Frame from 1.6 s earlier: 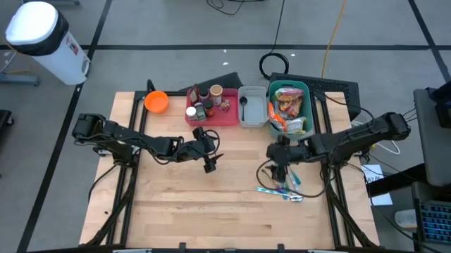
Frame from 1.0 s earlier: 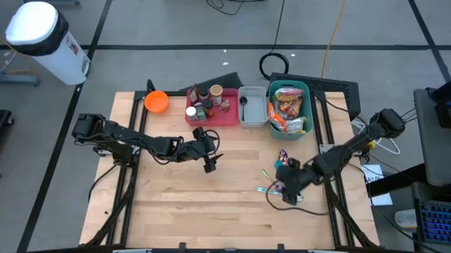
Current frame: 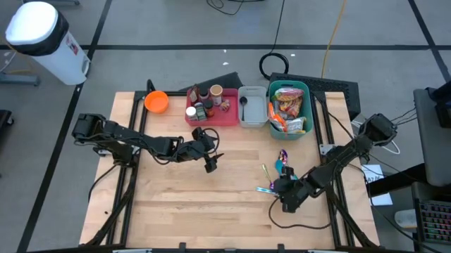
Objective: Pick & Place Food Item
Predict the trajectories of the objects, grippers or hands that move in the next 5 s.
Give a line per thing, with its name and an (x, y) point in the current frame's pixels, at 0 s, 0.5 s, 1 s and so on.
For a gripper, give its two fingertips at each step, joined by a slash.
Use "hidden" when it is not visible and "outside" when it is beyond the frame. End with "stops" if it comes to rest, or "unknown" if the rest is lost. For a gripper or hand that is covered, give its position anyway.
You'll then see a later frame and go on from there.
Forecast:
silver fork with blue sheen: (280, 194) (280, 193) (280, 191) (277, 188) (267, 173) (254, 152) (248, 149) (246, 146) (246, 145) (244, 145) (244, 134)
robot's left gripper: (218, 139)/(224, 153) (218, 139)/(224, 153) (218, 139)/(224, 153) (218, 139)/(224, 153) (226, 139)/(232, 154) (232, 136)/(236, 152) (238, 134)/(243, 151) (250, 139)/(254, 156) (250, 139)/(254, 152) (252, 141)/(252, 143) (250, 141)/(250, 141)
robot's right gripper: (274, 198)/(274, 189) (263, 198)/(263, 190) (264, 191)/(264, 190) (260, 190)/(260, 188) (249, 166)/(250, 164) (240, 139)/(240, 138) (235, 138)/(236, 137) (238, 134)/(239, 132) (239, 133)/(240, 132) (239, 132)/(240, 131) (244, 131)/(245, 130)

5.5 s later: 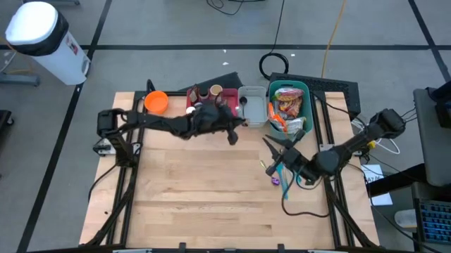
silver fork with blue sheen: (245, 120) (252, 105) (253, 105) (262, 109) stops
robot's left gripper: (245, 120)/(245, 120) (252, 107)/(252, 108) (251, 112)/(252, 112) (251, 111)/(252, 114) (250, 111)/(252, 113) (255, 101)/(260, 108) (250, 106)/(253, 116) (215, 102)/(218, 115) (200, 97)/(207, 109) stops
robot's right gripper: (263, 137)/(265, 135) (264, 140)/(266, 137) (264, 139)/(266, 138) (264, 139)/(266, 137) (264, 139)/(266, 137) (264, 139)/(266, 137) (269, 135)/(271, 133) (261, 122)/(268, 114) (271, 102)/(277, 97) (271, 106)/(277, 103) (271, 104)/(276, 103)

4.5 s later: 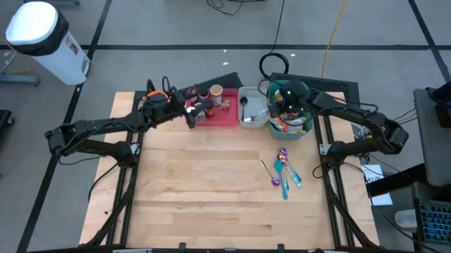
robot's right gripper: (271, 106)/(277, 103) (271, 104)/(276, 103) (267, 100)/(270, 99) (258, 92)/(258, 92) (254, 94)/(254, 94) (249, 100)/(249, 99) (247, 100)/(249, 97) (263, 128)/(266, 122) (264, 155)/(266, 149) (277, 163)/(281, 158) (280, 154)/(285, 150)

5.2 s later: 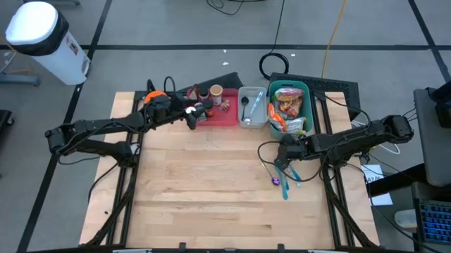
robot's right gripper: (280, 154)/(284, 149) (277, 161)/(281, 156) (269, 163)/(271, 159) (281, 150)/(284, 148) (281, 152)/(286, 147) (275, 161)/(279, 156) (273, 166)/(276, 161) (280, 171)/(281, 166) (280, 169)/(281, 166) (266, 172)/(266, 171) (252, 173)/(251, 165)

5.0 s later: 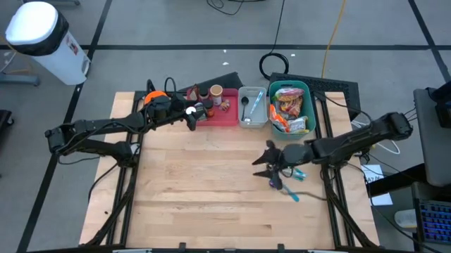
silver spoon: (287, 171) (286, 170) (285, 169) (285, 169) (281, 165) (277, 160) (264, 148) (258, 132) (256, 125) stops
robot's left gripper: (198, 102)/(206, 111) (199, 102)/(206, 111) (199, 102)/(206, 111) (199, 102)/(206, 111) (199, 102)/(206, 111) (199, 102)/(206, 111) (199, 102)/(207, 110) (212, 101)/(217, 111) (238, 110)/(242, 124) (241, 105)/(247, 118) (243, 110)/(245, 114)
robot's right gripper: (253, 174)/(251, 165) (289, 175)/(290, 166) (293, 176)/(294, 170) (293, 174)/(293, 173) (291, 173)/(291, 173) (284, 164)/(284, 163) (267, 150)/(268, 149) (258, 131)/(259, 131) (256, 125)/(256, 125) stops

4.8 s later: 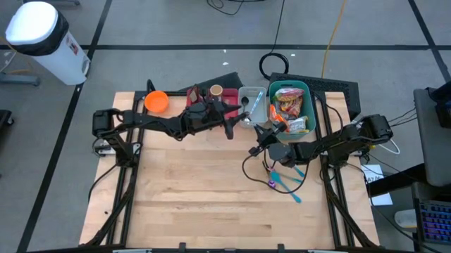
silver spoon: (254, 124) (252, 122) (249, 118) (244, 107) stops
robot's left gripper: (241, 106)/(245, 114) (244, 111)/(244, 111) (247, 105)/(247, 105) (242, 87)/(242, 88) (248, 97)/(248, 97) (250, 103)/(250, 104) (249, 101)/(250, 105) (246, 92)/(251, 103) (243, 106)/(246, 118) (228, 110)/(231, 119) (201, 101)/(204, 110)
robot's right gripper: (255, 126)/(255, 125) (254, 126)/(254, 126) (248, 134)/(253, 128) (263, 127)/(268, 119) stops

